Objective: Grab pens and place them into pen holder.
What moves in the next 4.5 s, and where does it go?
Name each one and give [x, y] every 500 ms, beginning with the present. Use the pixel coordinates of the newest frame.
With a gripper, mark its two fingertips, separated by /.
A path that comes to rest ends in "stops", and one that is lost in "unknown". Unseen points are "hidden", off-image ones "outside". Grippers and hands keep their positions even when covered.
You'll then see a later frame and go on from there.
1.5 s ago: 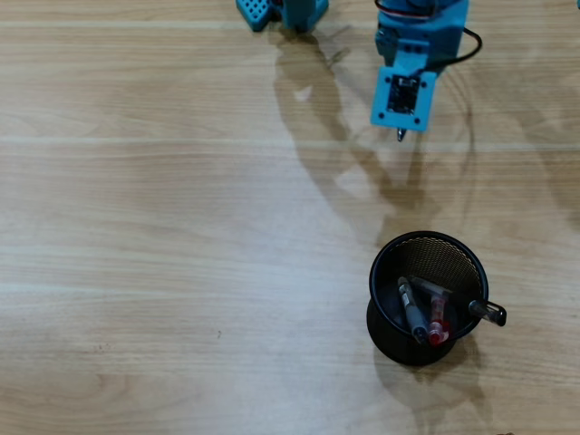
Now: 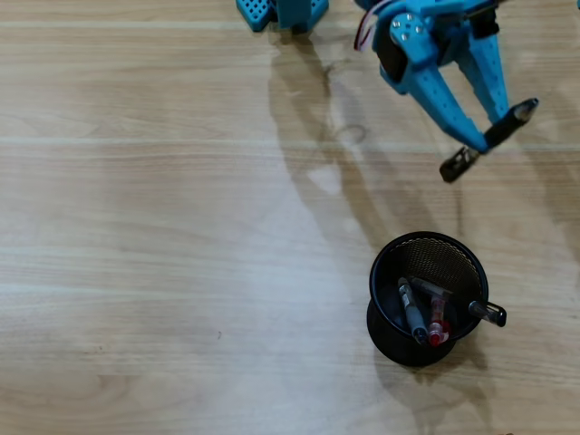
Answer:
black pen with clear barrel: [489, 140] [468, 186] [446, 232] [433, 269] [431, 291] [430, 304] stops
blue robot gripper: [483, 149]/[501, 125] [460, 194]/[480, 172] [438, 240]/[458, 219] [425, 248]/[444, 233] [427, 201]/[442, 195] [385, 155]/[395, 156] [297, 120]/[302, 121] [288, 113]/[292, 111] [277, 109]/[279, 107] [276, 109]/[278, 107]

